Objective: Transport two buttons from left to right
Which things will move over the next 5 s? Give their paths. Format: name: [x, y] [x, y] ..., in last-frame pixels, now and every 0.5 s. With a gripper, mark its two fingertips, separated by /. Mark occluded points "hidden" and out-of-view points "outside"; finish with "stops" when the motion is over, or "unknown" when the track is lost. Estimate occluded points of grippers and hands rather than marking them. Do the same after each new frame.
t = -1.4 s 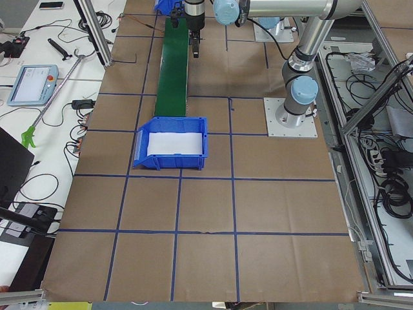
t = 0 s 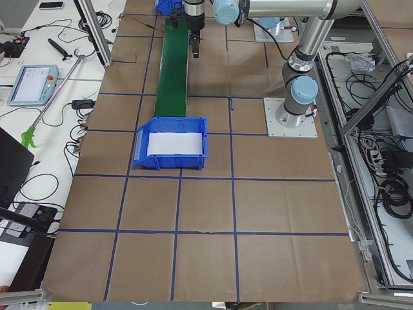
robot's right gripper: outside outside [173, 0]/outside [172, 0]/outside outside outside outside outside outside outside outside

